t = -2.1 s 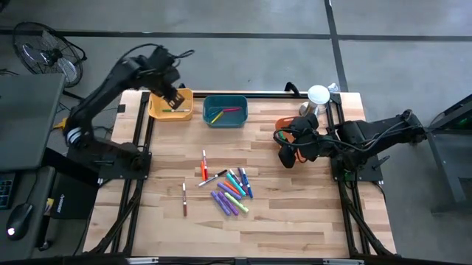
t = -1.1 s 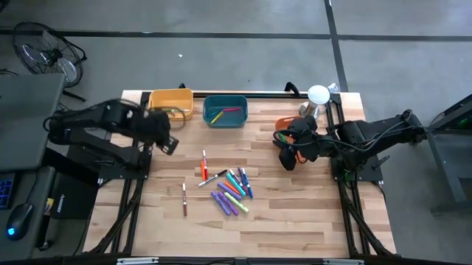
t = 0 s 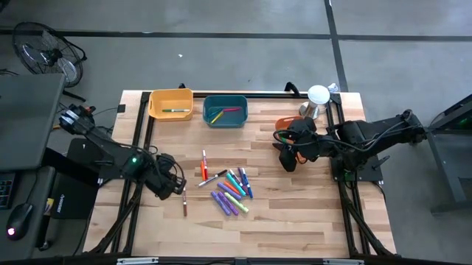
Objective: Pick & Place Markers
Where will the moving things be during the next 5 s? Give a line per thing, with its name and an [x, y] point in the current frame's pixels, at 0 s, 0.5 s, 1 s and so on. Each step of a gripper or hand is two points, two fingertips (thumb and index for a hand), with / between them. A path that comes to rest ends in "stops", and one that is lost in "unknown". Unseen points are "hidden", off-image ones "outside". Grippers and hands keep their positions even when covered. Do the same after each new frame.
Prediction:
white marker with brown cap: [184, 199] [184, 199] hidden [184, 199] [184, 199] [187, 199] [188, 200] [186, 198] [185, 193] [187, 174] [193, 146]
robot's left gripper: [174, 181]/[176, 182] [174, 191]/[183, 193] [175, 195]/[185, 196] [178, 192]/[188, 194] [181, 198]/[191, 200] [183, 199]/[187, 200] [183, 199]/[184, 200] [185, 197]/[186, 197] [183, 193]/[184, 193] [189, 172]/[189, 173] [195, 145]/[196, 146]

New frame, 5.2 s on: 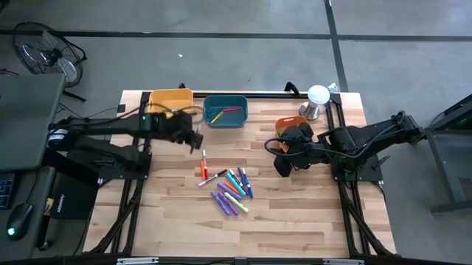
white marker with brown cap: [195, 137] [186, 116] [178, 99] [172, 90] [172, 95] [173, 100] [174, 103] [174, 103] [175, 102] [177, 102] hidden
human hand: outside outside outside outside [130, 260]/[134, 248] [133, 256]/[138, 241] [136, 256]/[142, 241] [136, 256]/[142, 239] [136, 256]/[141, 235] outside outside
robot's left gripper: [196, 136]/[197, 136] [187, 115]/[188, 115] [180, 97]/[181, 97] [171, 88]/[172, 89] [174, 94]/[174, 95] [173, 99]/[173, 100] [174, 103]/[174, 104] [175, 103]/[175, 104] [174, 100]/[175, 106] [174, 90]/[175, 94] [180, 100]/[180, 100]

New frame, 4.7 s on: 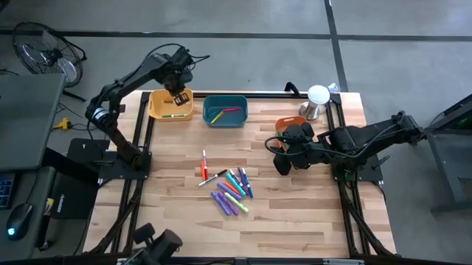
robot's left gripper: [177, 91]/[177, 92] [186, 109]/[186, 109] [188, 133]/[188, 133] [193, 166]/[193, 166] [198, 167]/[198, 167] [201, 161]/[210, 163] [202, 154]/[212, 155] [201, 158]/[210, 159] [200, 162]/[208, 164] [204, 163]/[205, 164] [205, 162]/[206, 163]

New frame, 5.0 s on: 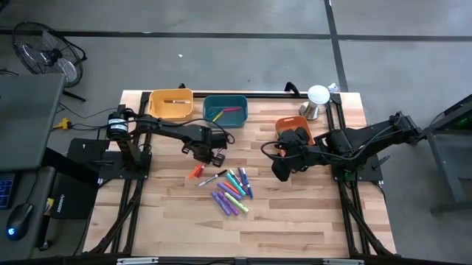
white marker with red cap: [206, 163] [211, 162] [198, 163] [184, 144] [175, 123] [174, 100] [175, 103] [176, 107] stops
robot's left gripper: [205, 162]/[206, 163] [213, 159]/[213, 160] [201, 160]/[201, 161] [182, 143]/[183, 143] [177, 122]/[177, 123] [176, 97]/[176, 98] [173, 100]/[173, 101] [178, 107]/[178, 108] [180, 108]/[180, 110] [176, 108]/[176, 110] [174, 105]/[174, 108]

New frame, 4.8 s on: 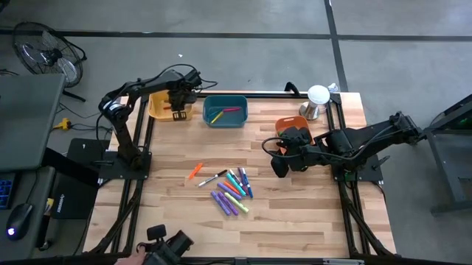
robot's left gripper: [175, 105]/[176, 108] [172, 111]/[173, 113] [181, 130]/[182, 132] [193, 147]/[194, 150] [190, 165]/[192, 167] [188, 164]/[196, 171] [191, 170]/[198, 177] [191, 171]/[196, 178] [194, 174]/[195, 175] stops
robot's right gripper: [269, 152]/[276, 145] [269, 152]/[276, 145] [269, 154]/[276, 146] [270, 163]/[274, 153] stops

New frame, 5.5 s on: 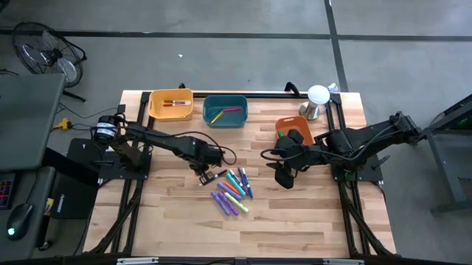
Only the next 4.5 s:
orange marker: [204, 166] [216, 144] [220, 126] [219, 121] [218, 122] [219, 124] [219, 126] [219, 126] hidden [219, 127]
robot's left gripper: [201, 167]/[202, 168] [217, 145]/[217, 146] [220, 124]/[221, 125] [216, 120]/[216, 121] [217, 119]/[217, 120] [215, 117]/[216, 122] [211, 121]/[212, 126] [207, 132]/[208, 137] [210, 153]/[211, 158] [206, 174]/[208, 179]

